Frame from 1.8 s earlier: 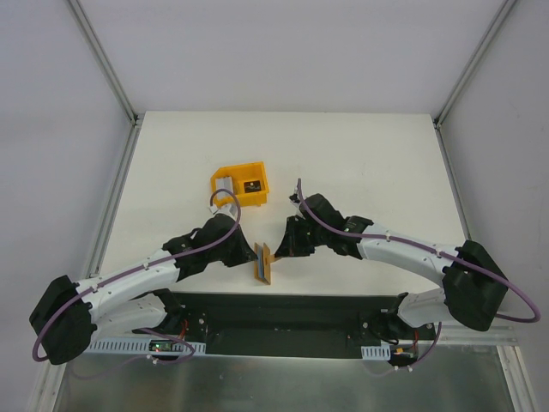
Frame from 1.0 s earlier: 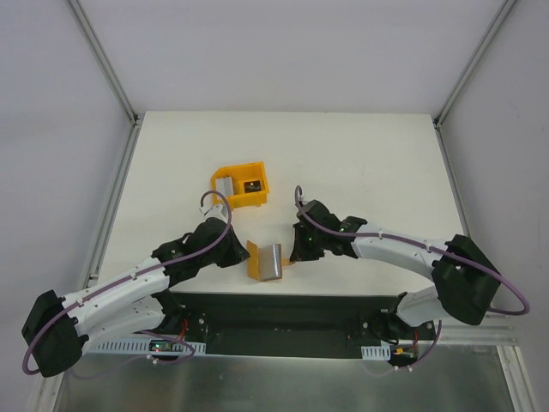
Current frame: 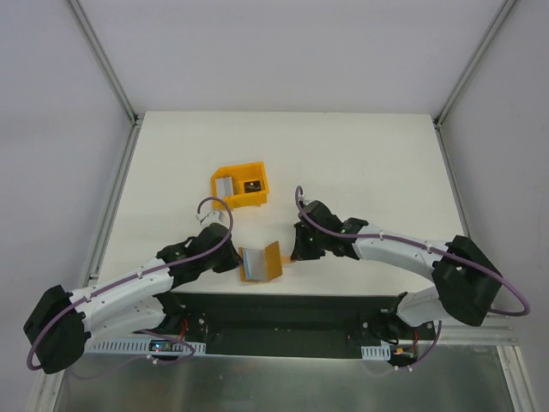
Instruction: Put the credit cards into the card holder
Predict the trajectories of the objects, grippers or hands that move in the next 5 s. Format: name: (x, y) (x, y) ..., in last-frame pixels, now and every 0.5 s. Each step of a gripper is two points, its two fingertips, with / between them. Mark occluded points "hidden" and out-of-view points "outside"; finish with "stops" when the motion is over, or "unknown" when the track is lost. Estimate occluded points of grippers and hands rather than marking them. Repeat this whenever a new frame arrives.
robot's right gripper: (293, 258)/(293, 258) (297, 265)/(303, 264) (276, 248)/(290, 245) (253, 266)/(268, 260) (249, 269)/(263, 264) (251, 272)/(264, 267) (267, 267)/(275, 264) (281, 269)/(286, 266) (277, 262)/(286, 258) (261, 224)/(277, 221) (257, 183)/(273, 183)

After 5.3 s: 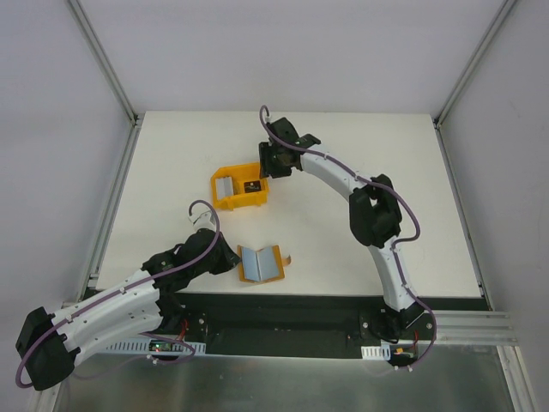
yellow plastic bin: (240, 185) (255, 191) (286, 214) (299, 211) (304, 209) (302, 208) (301, 207) (301, 207) (299, 206) stops
robot's right gripper: (262, 177)/(273, 176) (278, 189)/(281, 189) (312, 211)/(314, 211) (330, 210)/(332, 210) (325, 202)/(328, 202) (321, 189)/(335, 187) (293, 193)/(309, 191) (283, 207)/(303, 207) (278, 206)/(296, 208) (279, 204)/(294, 207) (285, 207)/(293, 208)

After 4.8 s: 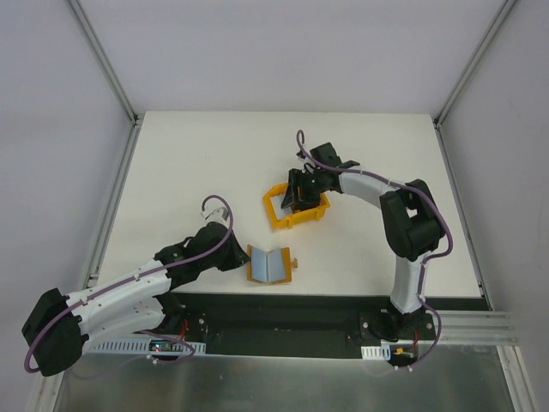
gold card with black stripe: hidden hidden (293, 203) (296, 196) (296, 197) (290, 222) (293, 237) (275, 262) stops
robot's left gripper: (250, 258)/(250, 258) (250, 258)/(250, 257) (250, 257)/(250, 257) (250, 257)/(251, 257) (251, 257)/(251, 257) (251, 256)/(251, 256) (251, 256)/(251, 256) (249, 259)/(249, 259) (243, 267)/(243, 267) stops
robot's right gripper: (283, 206)/(294, 207) (285, 207)/(292, 207) (287, 205)/(291, 205) (294, 202)/(294, 202) (303, 183)/(303, 183) (292, 232)/(292, 232) (297, 238)/(297, 238) (279, 263)/(279, 263) stops

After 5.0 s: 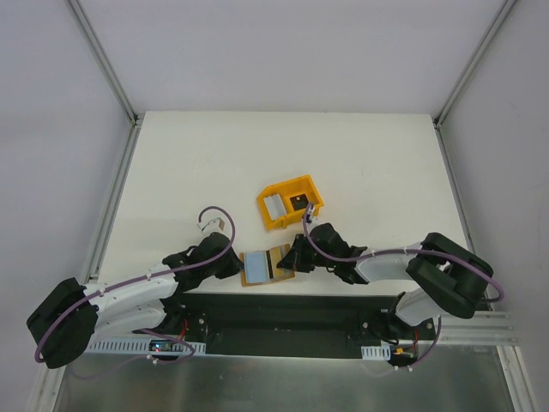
gold card with black stripe: (275, 264) (275, 264) (272, 265) (270, 266) (267, 266) (265, 266) (261, 266) stops
robot's right gripper: (277, 265)/(277, 265) (276, 266)/(276, 266) (276, 269)/(276, 269) (275, 268)/(275, 268) (269, 268)/(270, 269) (267, 264)/(272, 265) (264, 267)/(268, 267) (264, 268)/(267, 267) (263, 267)/(266, 266) (268, 257)/(274, 255) (262, 264)/(267, 263)

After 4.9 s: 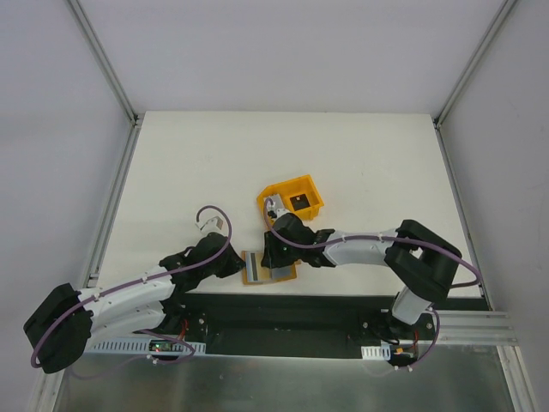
gold card with black stripe: (260, 266) (257, 270) (261, 266) (262, 265) (264, 265) (269, 265) (273, 264) (278, 264) stops
robot's right gripper: (262, 264)/(268, 263) (264, 265)/(264, 265) (264, 260)/(272, 258) (254, 268)/(267, 264) (252, 268)/(265, 263) (259, 265)/(269, 261) (265, 263)/(273, 260) (276, 258)/(284, 254) (279, 259)/(288, 255) (276, 264)/(285, 259) (277, 219)/(294, 214)

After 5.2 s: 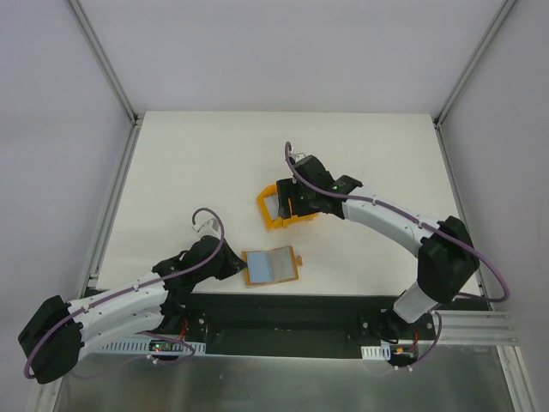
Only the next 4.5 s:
yellow plastic bin: (290, 202) (290, 202) (288, 204) (284, 205) (278, 207) (273, 208) stops
robot's right gripper: (280, 213)/(299, 209) (272, 200)/(291, 196) (270, 210)/(288, 206) (269, 208)/(282, 206) (272, 208)/(277, 208) (274, 205)/(275, 205) (278, 206)/(279, 206) (281, 204)/(281, 204) (285, 187)/(285, 187) (288, 194)/(288, 194)

